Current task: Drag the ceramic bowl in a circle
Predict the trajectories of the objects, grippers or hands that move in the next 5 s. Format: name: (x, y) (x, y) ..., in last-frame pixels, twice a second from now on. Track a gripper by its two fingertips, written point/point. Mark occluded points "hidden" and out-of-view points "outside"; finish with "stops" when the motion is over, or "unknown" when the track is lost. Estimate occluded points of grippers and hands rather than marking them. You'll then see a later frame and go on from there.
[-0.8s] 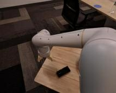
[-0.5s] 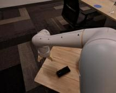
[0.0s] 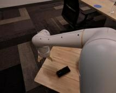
robot gripper: (39, 62)/(52, 61) (39, 62)/(52, 61) (39, 62)/(52, 61) (39, 61)/(53, 61) (42, 60)/(56, 60) (44, 59)/(59, 59) (52, 59)/(67, 60) (64, 58)/(77, 61) (68, 58)/(81, 61) (67, 56)/(80, 59) (78, 47)/(89, 51)

